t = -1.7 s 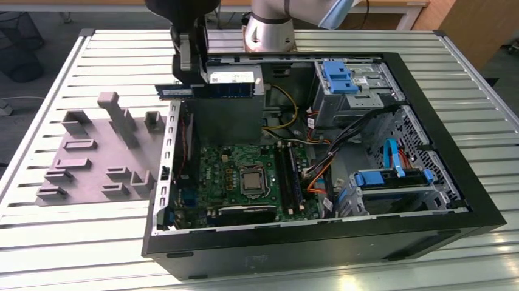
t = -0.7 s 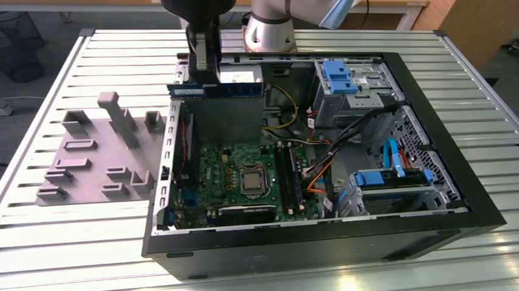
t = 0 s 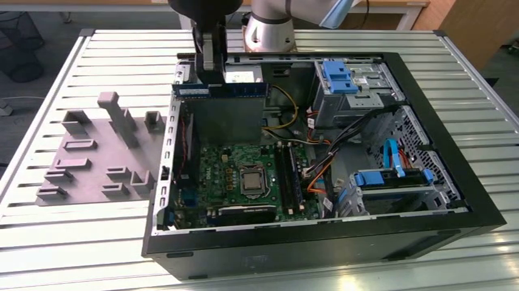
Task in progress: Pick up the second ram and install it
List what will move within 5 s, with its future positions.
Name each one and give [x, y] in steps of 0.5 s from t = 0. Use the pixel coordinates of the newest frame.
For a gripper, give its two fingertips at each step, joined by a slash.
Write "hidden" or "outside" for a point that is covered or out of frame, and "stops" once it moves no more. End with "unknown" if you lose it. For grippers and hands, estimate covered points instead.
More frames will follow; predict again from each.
blue RAM stick: [221, 91] [220, 91] [220, 91] [220, 91] [223, 91] [227, 91] [228, 91] [229, 91] [233, 91] [240, 91] [244, 90]
gripper: [218, 103]/[218, 105] [219, 103]/[219, 105] [218, 103]/[218, 105] [218, 103]/[218, 105] [221, 103]/[221, 105] [224, 103]/[224, 105] [224, 103]/[224, 105] [225, 103]/[225, 105] [231, 103]/[231, 105] [235, 103]/[235, 104] [239, 102]/[239, 104]

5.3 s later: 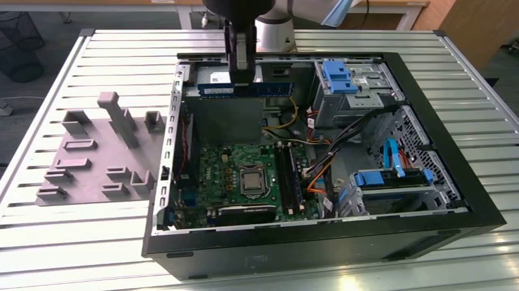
blue RAM stick: [246, 90] [247, 90] [249, 90] [251, 90] [255, 90] [259, 90] [263, 90] [266, 90] [269, 90] [274, 89] [279, 89]
gripper: [241, 102]/[241, 104] [243, 102]/[243, 104] [244, 102]/[244, 104] [247, 102]/[247, 104] [250, 102]/[250, 104] [254, 102]/[254, 104] [257, 102]/[257, 104] [261, 102]/[261, 103] [264, 101]/[264, 103] [268, 101]/[268, 103] [271, 101]/[271, 103]

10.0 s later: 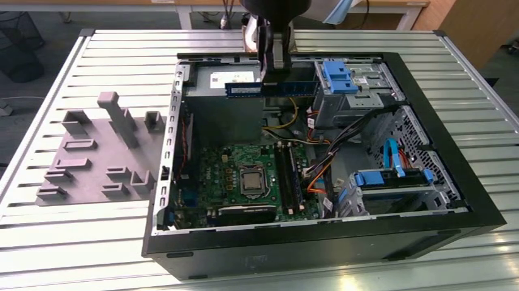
blue RAM stick: [272, 90] [274, 89] [276, 89] [278, 89] [281, 89] [283, 89] [286, 89] [288, 89] [293, 89] [297, 89] [298, 89]
gripper: [267, 101]/[267, 103] [267, 101]/[267, 103] [269, 101]/[270, 103] [272, 101]/[272, 103] [274, 101]/[275, 103] [275, 101]/[275, 103] [279, 101]/[279, 103] [280, 101]/[281, 103] [286, 101]/[286, 103] [289, 100]/[290, 102] [291, 100]/[292, 102]

